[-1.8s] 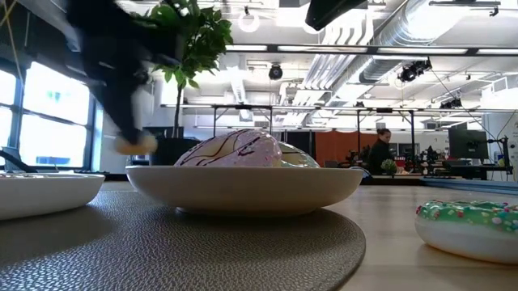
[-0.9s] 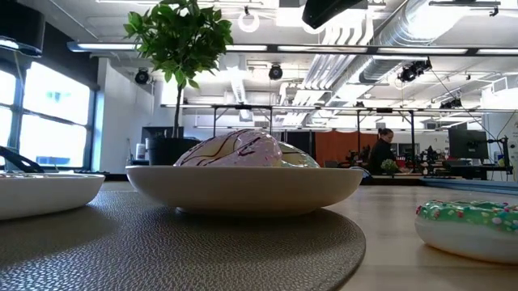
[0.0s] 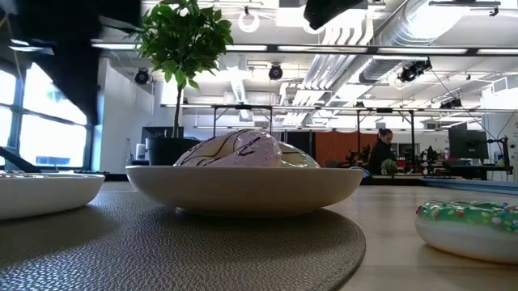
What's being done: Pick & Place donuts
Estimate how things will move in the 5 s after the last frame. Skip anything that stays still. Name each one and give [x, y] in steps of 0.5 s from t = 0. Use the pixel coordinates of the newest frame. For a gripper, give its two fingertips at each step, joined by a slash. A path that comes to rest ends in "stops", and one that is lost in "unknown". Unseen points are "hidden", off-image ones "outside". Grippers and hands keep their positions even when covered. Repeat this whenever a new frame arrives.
golden brown donut: hidden hidden hidden hidden hidden hidden [202, 106] [78, 107] hidden hidden hidden
robot's left gripper: [98, 117]/[101, 121] [228, 130]/[235, 130] [243, 140]/[249, 139] [239, 171]/[246, 172] [242, 178]/[249, 180] [244, 185]/[245, 185] [214, 128]/[215, 128] [91, 92]/[90, 91] outside outside outside
robot's right gripper: [306, 21]/[311, 28] outside/[399, 13] outside outside outside outside outside outside outside/[496, 7] [474, 9]/[453, 23] outside

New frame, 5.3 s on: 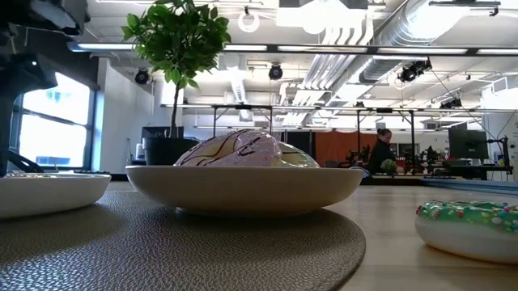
robot's left gripper: outside [24, 118]/outside [34, 105]/[5, 101] [31, 106]/[1, 101] [11, 111]/outside [29, 63]/[13, 66] [37, 25]/[22, 22] outside stops

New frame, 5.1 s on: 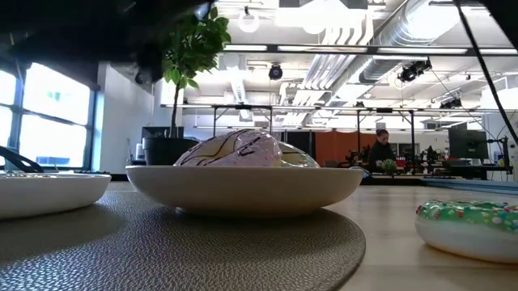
green frosted donut with sprinkles: [479, 231] [479, 231] [479, 231] [445, 192] [251, 34] [11, 33] [56, 136] [55, 148] [54, 160] [53, 170] [53, 170]
robot's left gripper: outside [59, 4]/outside [58, 10]/[47, 2] [54, 9]/[42, 1] [55, 9]/[43, 1] [55, 9]/[44, 1] [54, 10]/[43, 2] [49, 11]/[37, 3] [65, 11]/[59, 5] outside [102, 20]/[102, 11]
robot's right gripper: outside [405, 28]/[376, 69] outside/[474, 149] [504, 249]/[485, 244] [236, 15]/[236, 19] outside [77, 148]/[78, 148] [73, 154]/[87, 160] [112, 0]/[122, 22] outside outside

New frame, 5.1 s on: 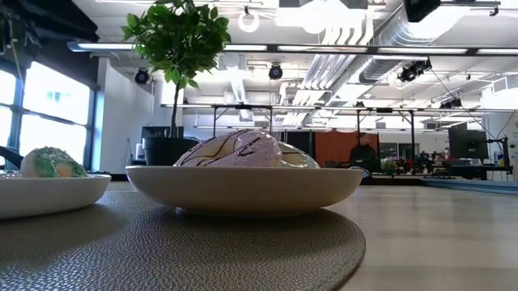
robot's left gripper: [102, 33]/[101, 23] [98, 27]/[88, 11] [101, 49]/[89, 35] [135, 85]/[128, 77] [141, 60]/[134, 52] [131, 59]/[123, 51] [130, 68]/[122, 60] stops
robot's right gripper: outside outside outside outside/[457, 0] [495, 2]/[466, 14] [477, 19]/[453, 29] [460, 27]/[441, 38] stops

